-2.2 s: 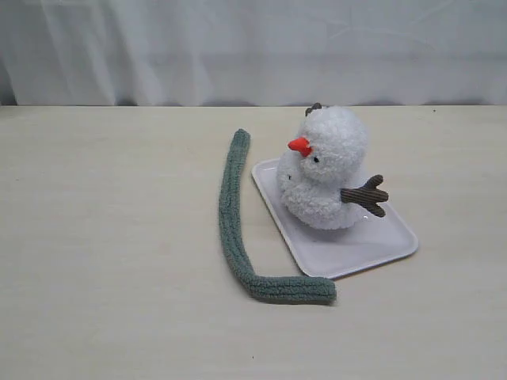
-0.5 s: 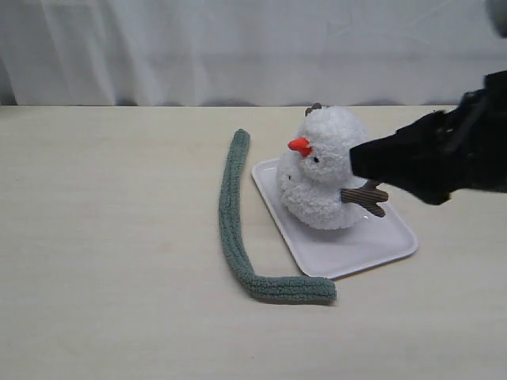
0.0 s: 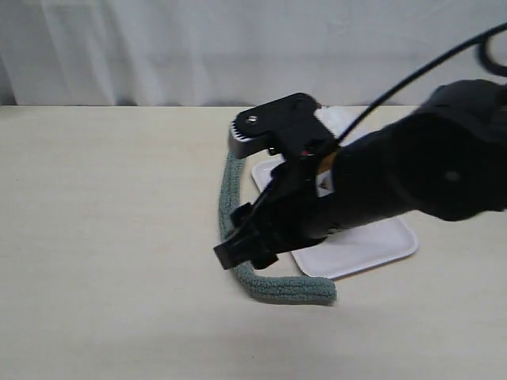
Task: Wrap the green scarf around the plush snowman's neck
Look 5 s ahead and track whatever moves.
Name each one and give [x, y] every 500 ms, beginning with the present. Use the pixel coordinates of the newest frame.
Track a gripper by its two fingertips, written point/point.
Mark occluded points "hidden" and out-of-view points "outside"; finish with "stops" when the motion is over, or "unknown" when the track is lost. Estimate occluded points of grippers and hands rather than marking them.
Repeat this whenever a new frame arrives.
green knitted scarf: [246, 237] [246, 237] [246, 237] [247, 237] [232, 229] [210, 188] [291, 148] [326, 151] [328, 155] [314, 133] [309, 122]
robot's right gripper: [232, 244]/[277, 217] [193, 248]/[234, 229] [210, 250]/[248, 238] [209, 250]/[247, 236] [233, 247]/[236, 246] [191, 137]/[196, 134] [315, 63]/[319, 61] [360, 102]/[363, 100] [375, 128]/[378, 127] [341, 63]/[346, 62] [287, 64]/[290, 63]

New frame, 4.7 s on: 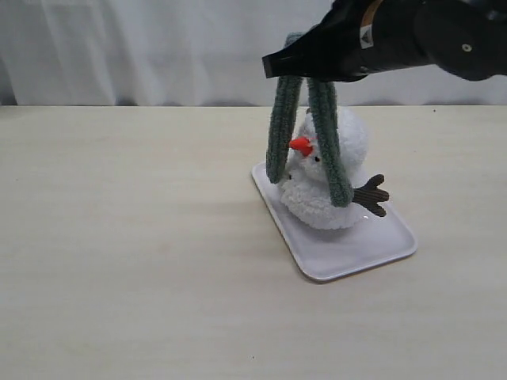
green knitted scarf: [307, 119] [311, 125] [315, 130] [319, 134] [324, 138] [326, 142] [326, 144] [325, 145] [326, 149] [330, 155] [333, 161]
robot's right gripper: [308, 59]/[312, 58] [314, 70]/[318, 69] [367, 99]/[371, 97] [365, 119]/[368, 118] [371, 133]/[374, 131] [364, 129]/[398, 111] [327, 170]/[350, 144] [349, 182]/[361, 147] [353, 143]/[355, 139] [354, 175]/[356, 172] [358, 148]/[360, 145]

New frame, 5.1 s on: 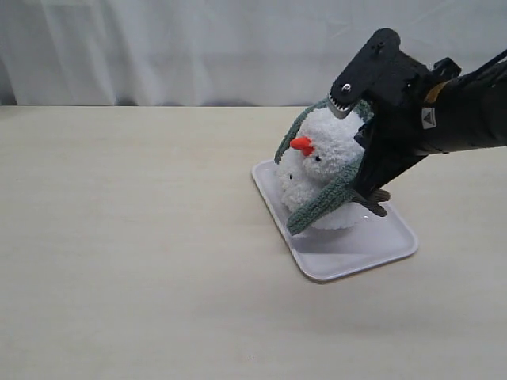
green knitted scarf: [334, 162] [336, 162] [336, 163] [335, 165] [336, 165] [332, 166] [295, 179] [275, 182] [273, 175] [274, 170] [274, 165]
white plush snowman: [326, 170] [326, 170] [326, 170] [326, 170] [326, 170] [323, 170] [291, 185] [274, 188] [273, 176] [274, 174] [275, 172]
white rectangular tray: [334, 217] [334, 217] [334, 217] [334, 217] [334, 217] [332, 217] [300, 218] [281, 214] [278, 206] stops
robot's right gripper: [362, 140]/[364, 137] [375, 97]/[378, 96] [365, 125]/[368, 124] [364, 132]/[367, 131] [319, 117]/[367, 107] [307, 140]/[352, 131] [287, 172]/[299, 154] [282, 185]/[281, 160] [278, 173]/[281, 131] [273, 134]/[293, 95] [323, 89]/[326, 88]

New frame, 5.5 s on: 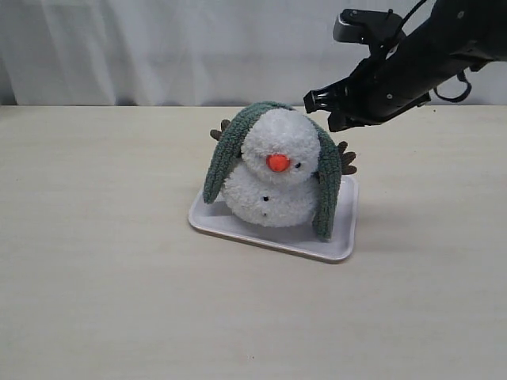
green knitted scarf: [274, 160] [274, 162] [271, 164] [270, 165] [270, 166] [271, 168] [271, 168] [272, 172] [275, 180] [276, 174] [276, 173]
robot's right gripper: [331, 126]/[334, 126] [316, 152]/[318, 152] [304, 150]/[306, 150] [292, 79]/[307, 75] [251, 95]/[254, 95] [254, 122]/[257, 121] [227, 89]/[230, 89] [235, 133]/[237, 132] [244, 141]/[246, 140] [244, 135]/[246, 134] [237, 105]/[240, 104]

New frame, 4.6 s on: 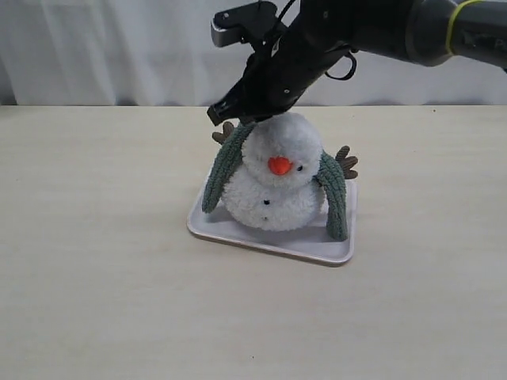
green knitted scarf: [276, 173] [276, 173] [278, 180] [280, 185] [278, 184] [278, 184] [278, 184] [280, 180] stops
white plush snowman: [277, 173] [277, 173] [281, 178] [283, 182] [282, 177] [282, 177] [282, 177] [285, 172] [286, 167] stops
robot's right gripper: [242, 119]/[244, 118] [240, 111]/[243, 110] [258, 134]/[260, 133] [252, 150]/[254, 149] [230, 133]/[249, 126] [168, 209]/[200, 197] [185, 230]/[222, 228] [177, 215]/[214, 216] [199, 215]/[233, 218] [215, 241]/[243, 221] [218, 241]/[238, 215]

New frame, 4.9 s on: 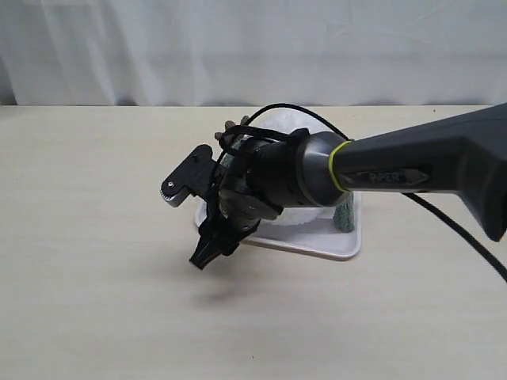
green knitted scarf: [280, 177] [280, 177] [280, 177] [284, 191] [289, 197] [296, 199] [303, 201] [306, 197] [306, 189] [304, 184] [303, 180]
white plush snowman: [285, 167] [285, 167] [285, 167] [290, 181] [297, 188] [304, 190] [311, 192] [315, 189] [314, 182] [311, 179] [309, 178]
white rectangular tray: [281, 205] [281, 205] [281, 205] [283, 221] [288, 229] [294, 229] [301, 230] [304, 228] [305, 220] stops
robot's right gripper: [218, 239]/[239, 213] [217, 248]/[234, 223] [222, 242]/[232, 225] [223, 248]/[225, 243] [250, 278]/[250, 272] [258, 288]/[260, 265] [190, 270]/[229, 251] [203, 245]/[243, 240] [207, 240]/[245, 237] [225, 241]/[229, 240] [221, 212]/[236, 178]

